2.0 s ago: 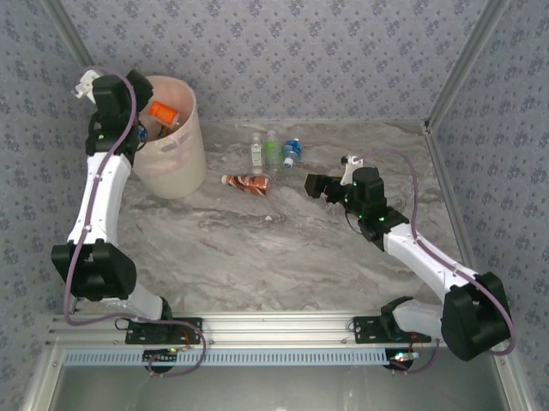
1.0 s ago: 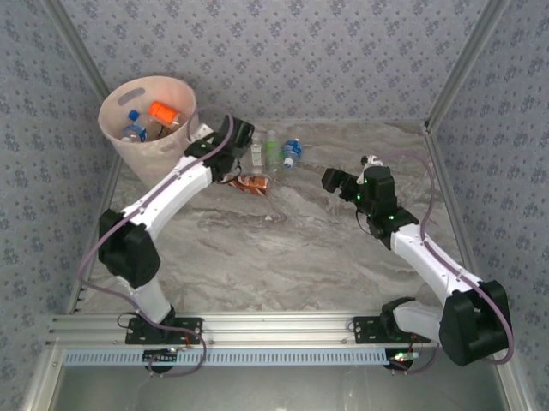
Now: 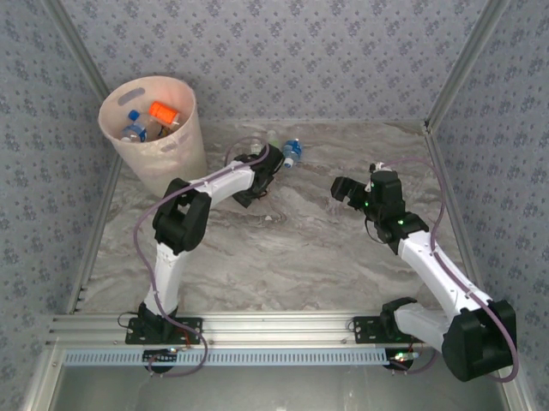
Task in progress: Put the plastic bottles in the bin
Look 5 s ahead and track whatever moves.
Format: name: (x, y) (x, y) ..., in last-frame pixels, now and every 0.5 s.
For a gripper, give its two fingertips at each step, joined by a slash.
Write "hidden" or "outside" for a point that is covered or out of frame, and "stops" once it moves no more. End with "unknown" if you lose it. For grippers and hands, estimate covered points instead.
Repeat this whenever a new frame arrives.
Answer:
brown coffee bottle: (246, 183) hidden (247, 182) (248, 169) (233, 140) (195, 101) (151, 83) (167, 106) (175, 114) stops
robot's left gripper: (245, 196)/(260, 179) (242, 191)/(254, 180) (242, 191)/(255, 184) (244, 178)/(257, 172) (237, 149)/(250, 145) (198, 111)/(210, 105) (148, 92)/(161, 85) (152, 109)/(163, 99) (158, 109)/(179, 90) (172, 107)/(194, 91) (213, 139)/(235, 128)
robot's right gripper: (340, 178)/(367, 189) (339, 178)/(366, 189) (337, 178)/(363, 188) (316, 170)/(341, 172) (294, 176)/(320, 166) (295, 172)/(322, 162) (296, 175)/(324, 166) (297, 171)/(326, 163) (297, 172)/(326, 164) (299, 173)/(328, 170) (301, 148)/(327, 156)

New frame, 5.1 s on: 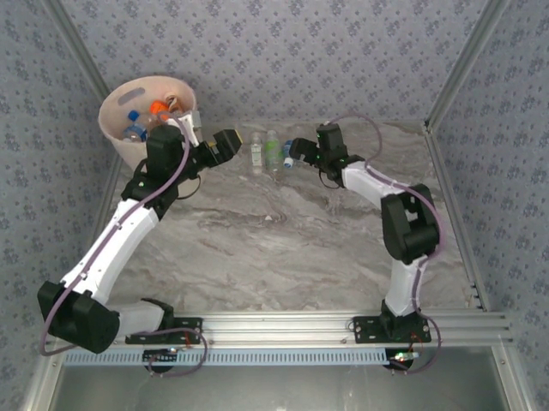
blue-label bottle with white cap: (292, 152) (292, 152) (298, 152) (306, 162) (292, 167) (275, 173) (267, 175) (262, 174) (227, 150) (183, 120) (151, 100)
robot's left gripper: (213, 143)/(236, 132) (204, 153)/(229, 143) (207, 160)/(232, 152) (220, 161)/(243, 152) (246, 164)/(264, 155) (258, 165)/(278, 157) (265, 158)/(278, 153) (265, 156)/(276, 151) (220, 106)/(236, 102) (139, 81)/(153, 66) (116, 99)/(119, 78)
robot's right gripper: (297, 143)/(322, 152) (288, 141)/(310, 150) (292, 144)/(307, 151) (299, 158)/(315, 162) (283, 175)/(297, 173) (265, 181)/(276, 176) (261, 184)/(271, 178) (263, 181)/(278, 172) (307, 157)/(326, 155) (316, 157)/(334, 161) (322, 161)/(343, 164)

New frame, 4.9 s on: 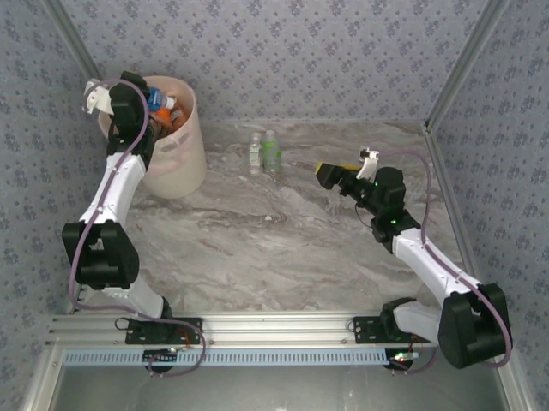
blue-label bottle with white cap: (148, 97) (160, 115) (158, 116) (158, 116) (158, 116) (158, 116) (158, 116) (158, 116) (158, 116) (158, 116) hidden
clear bottle with white label: (255, 153) (255, 153) (255, 153) (255, 153) (255, 153) (255, 153) (253, 152) (252, 153) (248, 147) (240, 121) (198, 104)
robot's left gripper: (118, 96)/(123, 76) (112, 106)/(112, 72) (123, 80)/(133, 47) (208, 72)/(240, 61) (234, 112)/(263, 109) (238, 137)/(261, 136) (243, 151)/(260, 150) (243, 155)/(260, 154) (240, 153)/(255, 152) (234, 132)/(250, 130) (183, 105)/(200, 100)
robot's right gripper: (321, 160)/(342, 162) (323, 165)/(346, 167) (323, 165)/(346, 167) (324, 167)/(347, 169) (328, 170)/(352, 174) (329, 172)/(354, 177) (329, 173)/(354, 177) (329, 173)/(354, 177) (329, 173)/(353, 176) (310, 180)/(335, 176) (299, 178)/(324, 169)

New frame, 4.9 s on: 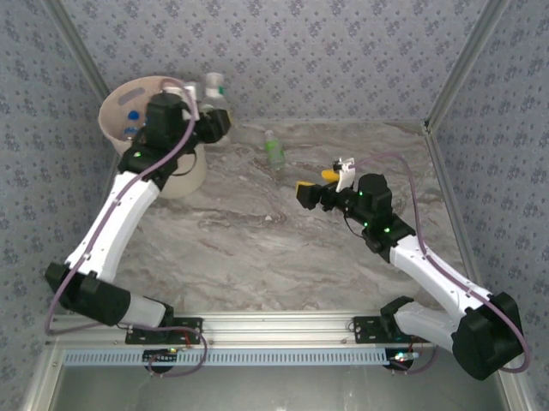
blue-label bottle with white cap: hidden (158, 116) (158, 116) (158, 116) (158, 118) (154, 123) hidden (147, 126) stops
clear bottle with white label: (216, 110) (126, 82) (116, 87) (124, 100) (131, 107) hidden (134, 103) stops
robot's left gripper: (207, 115)/(223, 112) (117, 96)/(135, 88) (100, 95)/(122, 94) (100, 92)/(129, 97) (95, 83)/(131, 82) (128, 89)/(158, 79) (173, 104)/(200, 94) (218, 122)/(247, 115) (246, 139)/(273, 133) (256, 146)/(281, 139) (261, 155)/(281, 151)
robot's right gripper: (299, 178)/(324, 169) (295, 179)/(321, 171) (294, 178)/(319, 169) (291, 178)/(317, 169) (289, 177)/(315, 168) (290, 175)/(317, 167) (291, 177)/(319, 170) (309, 170)/(336, 173) (316, 173)/(343, 178) (327, 178)/(356, 183) (333, 180)/(362, 185)

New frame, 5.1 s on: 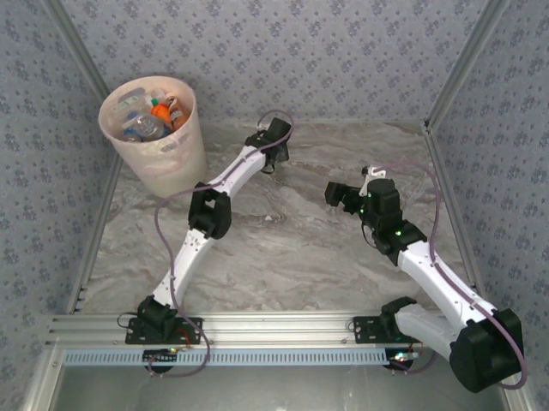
green-label bottle: (275, 153) (270, 147) (247, 101) (191, 90) (169, 111) (171, 117) stops
robot's left gripper: (262, 154)/(279, 150) (260, 147)/(274, 145) (239, 103)/(256, 101) (174, 91)/(192, 86) (154, 102)/(175, 93) (149, 104)/(179, 91) (144, 123)/(175, 110) (123, 183)/(150, 164) (119, 216)/(146, 198) (153, 202)/(181, 196) (147, 202)/(176, 195)
robot's right gripper: (334, 180)/(362, 185) (334, 180)/(363, 185) (331, 177)/(359, 182) (328, 176)/(355, 182) (327, 176)/(354, 183) (327, 176)/(354, 182) (328, 176)/(356, 181) (353, 168)/(385, 173) (384, 189)/(415, 199) (372, 194)/(402, 199) (367, 199)/(397, 201)

